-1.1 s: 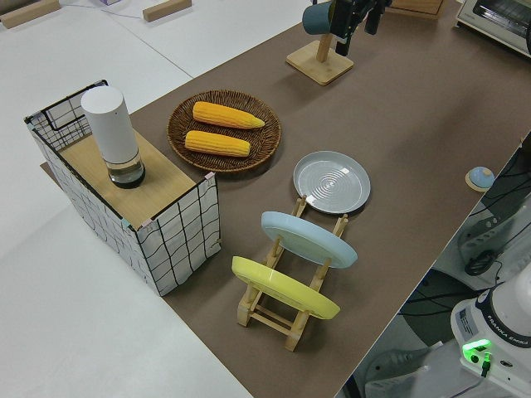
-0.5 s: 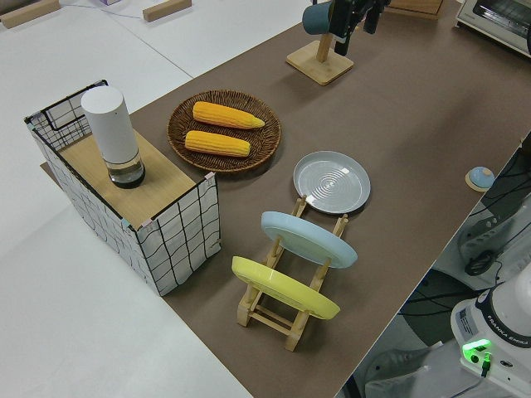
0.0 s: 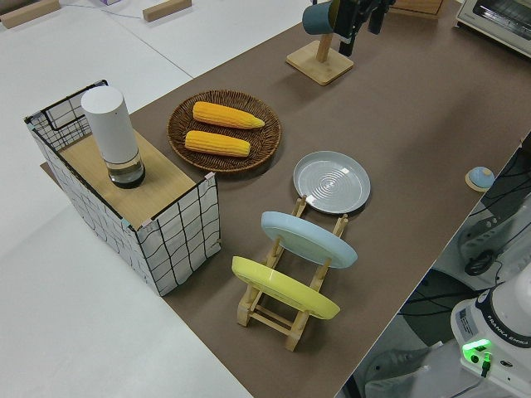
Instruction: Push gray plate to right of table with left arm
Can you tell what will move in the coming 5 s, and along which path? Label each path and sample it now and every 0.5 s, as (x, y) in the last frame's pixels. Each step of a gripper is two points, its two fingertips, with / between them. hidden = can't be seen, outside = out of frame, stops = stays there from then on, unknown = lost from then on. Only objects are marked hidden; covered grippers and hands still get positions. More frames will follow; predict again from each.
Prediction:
gray plate: (332, 182) (332, 182) (332, 182) (332, 182) (332, 182) (333, 181) (337, 179) (340, 178) (363, 151) (388, 121) (409, 98)
black robot gripper: (344, 55)/(373, 32) (348, 106)/(360, 89) (350, 154)/(348, 141) (338, 181)/(338, 166) (326, 209)/(329, 191) (321, 221)/(324, 204) (323, 213)/(326, 203) (326, 206)/(327, 201) (355, 177)/(357, 173) (389, 145)/(392, 141) (415, 121)/(416, 117)

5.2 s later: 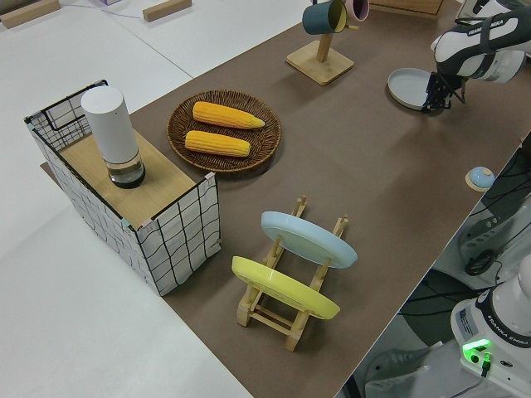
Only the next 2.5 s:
black robot gripper: (425, 111)/(426, 107) (424, 100)/(426, 90) (424, 89)/(426, 72) (408, 75)/(415, 57) (381, 60)/(397, 42) (359, 48)/(382, 31)

